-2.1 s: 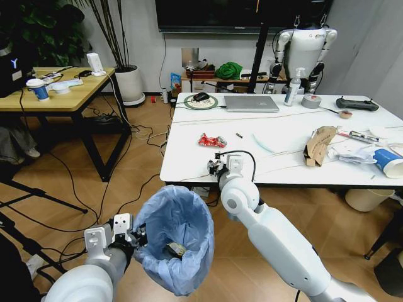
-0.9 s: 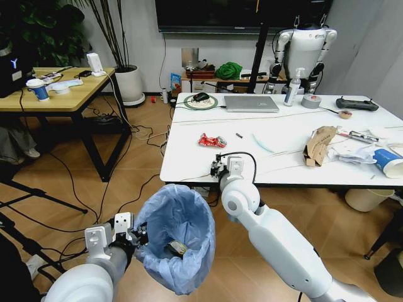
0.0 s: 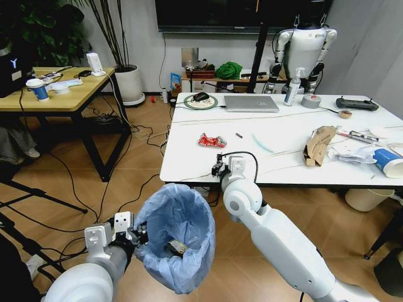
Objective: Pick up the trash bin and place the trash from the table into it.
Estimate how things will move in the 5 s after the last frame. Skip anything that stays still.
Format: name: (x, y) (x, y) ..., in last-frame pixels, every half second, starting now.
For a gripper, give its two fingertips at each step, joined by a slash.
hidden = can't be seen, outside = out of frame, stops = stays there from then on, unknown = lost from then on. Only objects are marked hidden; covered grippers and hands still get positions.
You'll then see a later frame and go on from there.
robot's right gripper: (218, 164)/(218, 164) (199, 147)/(199, 147) (166, 188)/(166, 188) (174, 196)/(167, 202) (221, 144)/(201, 149) (231, 130)/(208, 129) (225, 136)/(204, 137) (220, 134)/(201, 135) (230, 139)/(212, 138) (229, 141)/(211, 139) (228, 143)/(211, 141)

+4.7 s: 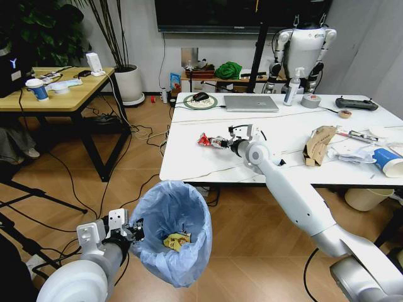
crushed red soda can: (212, 141) (212, 141) (211, 136) (211, 132) (188, 148) (152, 180) (159, 210) (181, 233) (180, 238) stops
robot's right gripper: (228, 142)/(210, 140) (228, 143)/(212, 142) (222, 144)/(211, 143) (223, 143)/(214, 142) (213, 126)/(203, 125) (164, 164)/(153, 172) (170, 183)/(161, 194) (183, 183)/(170, 204) (227, 135)/(205, 142) (249, 128)/(229, 128) (242, 130)/(224, 131)

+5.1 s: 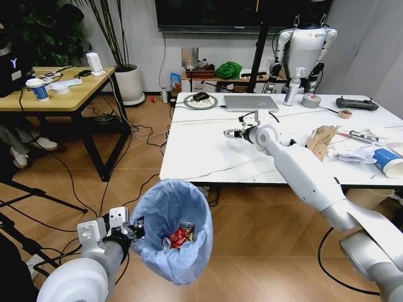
small dark cigarette butt: hidden hidden (239, 135) (238, 135) (237, 133) (236, 131) (215, 126) (175, 152) hidden hidden hidden
robot's right gripper: (242, 132)/(224, 133) (242, 136)/(230, 136) (246, 138)/(238, 138) (243, 138)/(236, 138) (240, 139)/(239, 139) (238, 139)/(238, 139) (236, 131)/(236, 131) (201, 130)/(200, 130) (163, 177)/(163, 177) (177, 189)/(169, 200) (211, 145)/(190, 156)

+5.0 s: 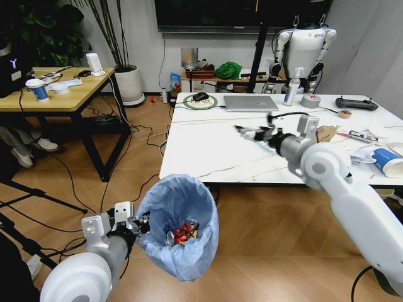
trash bin with blue liner: (178, 228) (176, 230) (174, 230) (173, 230) (171, 230) (170, 230) (169, 230) (171, 230) (175, 230) stops
light blue face mask: (264, 142) (264, 142) (264, 142) (264, 141) (264, 140) (257, 126) (232, 119) (179, 159) (168, 191) (173, 226) (173, 234)
robot's right gripper: (211, 145)/(190, 156) (277, 133)/(257, 131) (279, 136)/(259, 134) (274, 140)/(258, 138) (269, 142)/(262, 142) (267, 144)/(267, 144) (267, 143)/(267, 143) (249, 127)/(249, 127) (199, 152)/(197, 153) (190, 187)/(177, 202) (187, 188)/(167, 213)

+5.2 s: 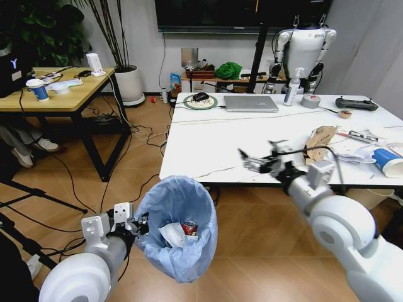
trash bin with blue liner: (176, 229) (175, 232) (175, 236) (175, 238) (175, 238) (175, 238) (173, 246) (172, 245) (170, 244) stops
crushed red soda can: (182, 233) (180, 236) (179, 240) (179, 241) (179, 242) (179, 242) (177, 249) (176, 248) (174, 247) stops
light blue face mask: (173, 235) (170, 236) (169, 239) (169, 241) (169, 242) (169, 242) (168, 249) (166, 248) (165, 248) stops
crumpled white paper: (353, 154) (353, 154) (343, 153) (325, 153) (307, 153) (288, 153) stops
robot's left gripper: (146, 216)/(146, 216) (147, 214)/(147, 214) (146, 216)/(146, 216) (144, 219)/(144, 219) (146, 222)/(146, 222) (145, 224)/(145, 224) (145, 224)/(145, 224) (145, 224)/(145, 224) (144, 231)/(144, 231) (138, 231)/(139, 231) (139, 230)/(139, 230)
robot's right gripper: (186, 189)/(166, 213) (200, 167)/(178, 185) (273, 144)/(246, 151) (312, 171)/(281, 171) (317, 173)/(286, 172) (314, 174)/(283, 173) (317, 172)/(287, 172) (317, 170)/(287, 170) (311, 153)/(283, 151) (302, 143)/(277, 139) (304, 150)/(282, 146)

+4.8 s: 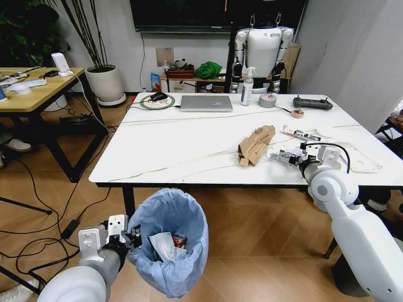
trash bin with blue liner: (168, 243) (169, 240) (169, 238) (170, 236) (171, 235) (172, 235) (174, 234) (179, 235) (184, 237) (182, 236) (180, 235)
crushed red soda can: (173, 246) (173, 243) (174, 241) (175, 239) (176, 238) (177, 238) (179, 238) (182, 240) (185, 241) (184, 241) (181, 240)
light blue face mask: (163, 246) (164, 243) (165, 241) (166, 239) (166, 238) (167, 238) (170, 238) (174, 240) (177, 241) (176, 241) (174, 240)
crumpled white paper: (288, 153) (286, 151) (288, 147) (290, 143) (283, 134) (250, 134) (214, 162) (207, 193) (200, 224) (196, 229) (193, 228)
robot's left gripper: (139, 231)/(139, 231) (139, 229)/(139, 229) (138, 228)/(138, 228) (139, 225)/(139, 225) (140, 222)/(140, 222) (141, 221)/(142, 221) (141, 221)/(141, 221) (148, 220)/(148, 220) (155, 222)/(155, 221) (151, 225)/(152, 225) (148, 223)/(148, 223)
robot's right gripper: (307, 147)/(283, 142) (300, 153)/(288, 151) (292, 154)/(292, 154) (293, 154)/(293, 154) (296, 152)/(296, 152) (300, 138)/(300, 138) (250, 134)/(250, 134) (218, 176)/(218, 176) (216, 198)/(205, 211) (265, 144)/(240, 147) (259, 137)/(235, 136)

